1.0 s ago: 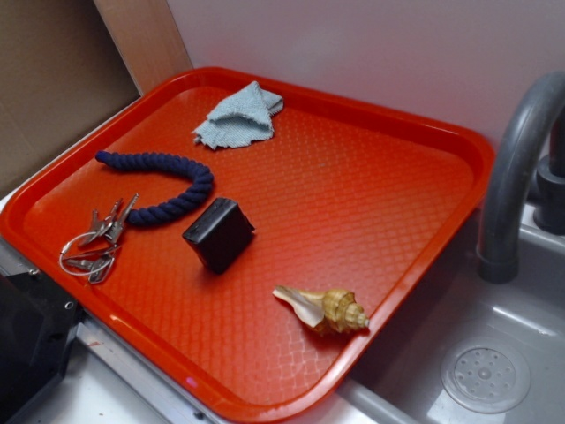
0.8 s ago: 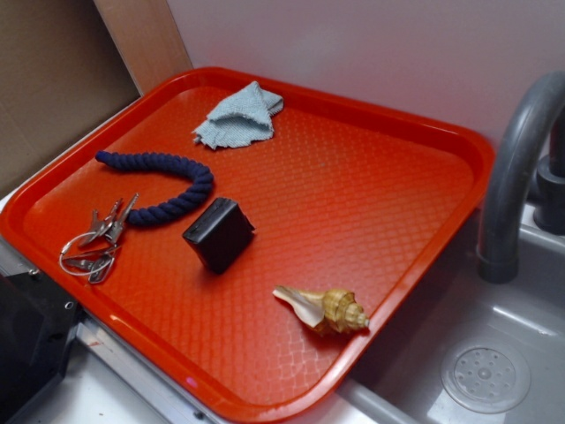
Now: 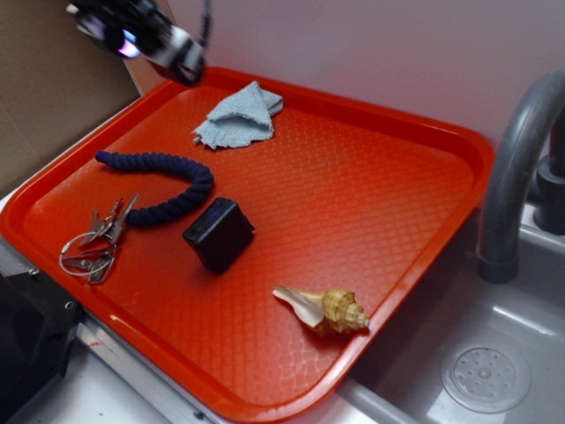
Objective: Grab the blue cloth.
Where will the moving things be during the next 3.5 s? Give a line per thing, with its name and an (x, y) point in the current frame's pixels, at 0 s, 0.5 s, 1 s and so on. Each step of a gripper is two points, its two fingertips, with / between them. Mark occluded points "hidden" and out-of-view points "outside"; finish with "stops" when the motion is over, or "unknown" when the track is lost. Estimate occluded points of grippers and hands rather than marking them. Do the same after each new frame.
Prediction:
light blue cloth: (240, 118) (242, 117) (249, 115) (249, 115) (250, 115) (245, 119) (216, 132) (118, 85)
robot's right gripper: (135, 45)/(185, 65) (220, 112)/(261, 129) (220, 103)/(250, 129) (214, 74)/(233, 98) (245, 105)/(260, 131) (243, 116)/(253, 132) (216, 119)/(224, 129) (86, 61)/(99, 67)

